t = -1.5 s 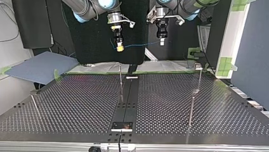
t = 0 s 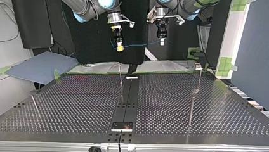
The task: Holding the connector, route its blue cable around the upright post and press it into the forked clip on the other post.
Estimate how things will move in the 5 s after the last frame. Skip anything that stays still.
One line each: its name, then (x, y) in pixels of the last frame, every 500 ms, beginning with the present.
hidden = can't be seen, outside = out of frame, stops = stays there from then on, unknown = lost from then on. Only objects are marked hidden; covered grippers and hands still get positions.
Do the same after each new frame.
blue cable: (149, 44) (150, 43) (150, 43) (150, 45) (151, 47) (152, 58) (154, 66) (158, 73) (164, 81) (172, 92) (179, 103)
robot's left gripper: (162, 44) (163, 44) (163, 43) (163, 46) (169, 48) (174, 58) (181, 64) (193, 73) (209, 86) (226, 106) (234, 121)
robot's right gripper: (120, 48) (122, 48) (122, 48) (120, 44) (118, 48) (119, 58) (118, 70) (119, 77) (120, 82) (129, 90) (134, 96)

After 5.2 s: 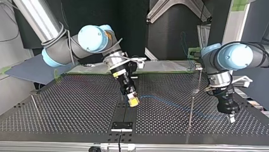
blue cable: (181, 107) (176, 106) (171, 106) (168, 100) (166, 97) (162, 98) (158, 98) (154, 96) (152, 89) (150, 81) (152, 77)
robot's left gripper: (233, 120) (216, 116) (206, 111) (198, 108) (198, 108) (198, 109) (196, 109) (196, 109) (196, 108) (195, 106) (196, 106)
robot's right gripper: (134, 100) (134, 99) (134, 96) (133, 89) (130, 82) (123, 76) (110, 73) (97, 69) (89, 61) (92, 50) (95, 45)

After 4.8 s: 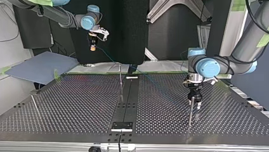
blue cable: (150, 78) (154, 75) (157, 72) (161, 70) (162, 68) (163, 67) stops
robot's left gripper: (195, 106) (196, 106) (196, 106) (196, 106) (196, 106) (195, 105) (195, 105) (193, 103) (194, 101) (191, 99) (197, 93)
robot's right gripper: (93, 47) (98, 46) (100, 50) (99, 51) (100, 53) (102, 53) stops

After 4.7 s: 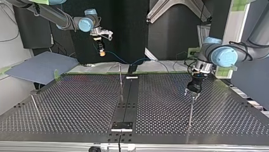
robot's left gripper: (192, 96) (205, 93) (235, 101) (258, 112) (264, 121) (239, 106) (209, 91) (206, 82) (210, 72) (210, 64) (211, 62)

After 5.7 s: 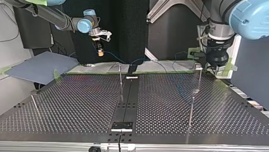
robot's left gripper: (216, 69) (208, 69) (212, 67) (204, 71) (188, 75) (177, 77) (178, 82) (182, 87) (181, 88) (181, 87) (180, 82)

